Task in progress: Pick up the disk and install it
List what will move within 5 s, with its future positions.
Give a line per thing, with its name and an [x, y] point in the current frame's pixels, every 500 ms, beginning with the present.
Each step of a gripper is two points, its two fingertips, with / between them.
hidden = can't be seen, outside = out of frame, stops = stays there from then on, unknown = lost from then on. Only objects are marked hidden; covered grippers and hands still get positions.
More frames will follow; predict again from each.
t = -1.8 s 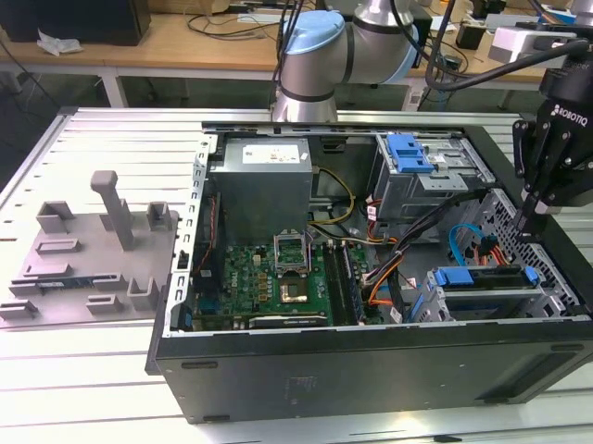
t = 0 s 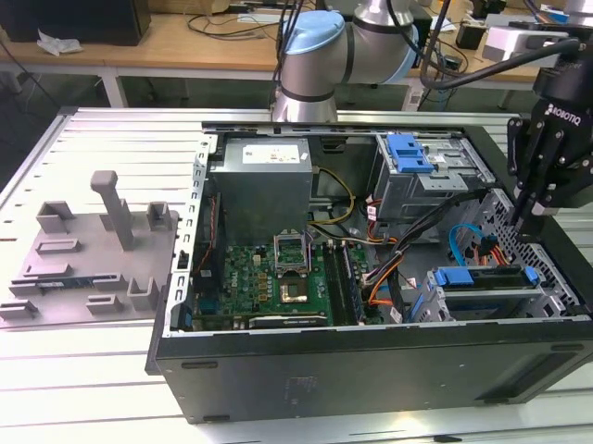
gripper: [521, 224]/[525, 228] [499, 227]/[507, 235] [495, 229]/[505, 241] [493, 230]/[504, 242] [492, 232]/[502, 244] [490, 233]/[500, 245] [489, 233]/[499, 246] [491, 237]/[497, 244] [491, 238]/[497, 246] [489, 236]/[495, 244] [491, 238]/[494, 242]

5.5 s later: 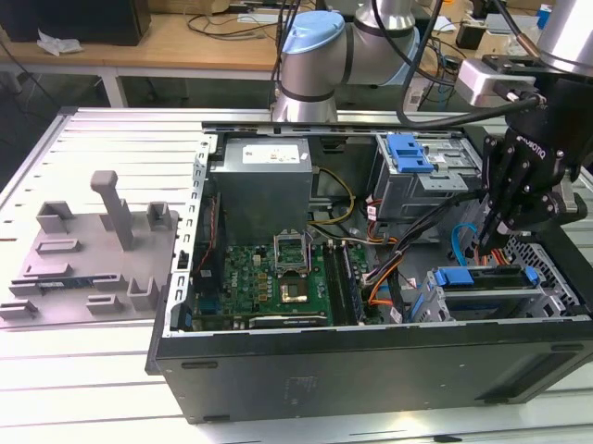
gripper: [491, 238]/[493, 242] [491, 238]/[494, 242] [493, 240]/[496, 244] [494, 246]/[496, 251] [500, 251]/[503, 255] [499, 253]/[502, 257] stops

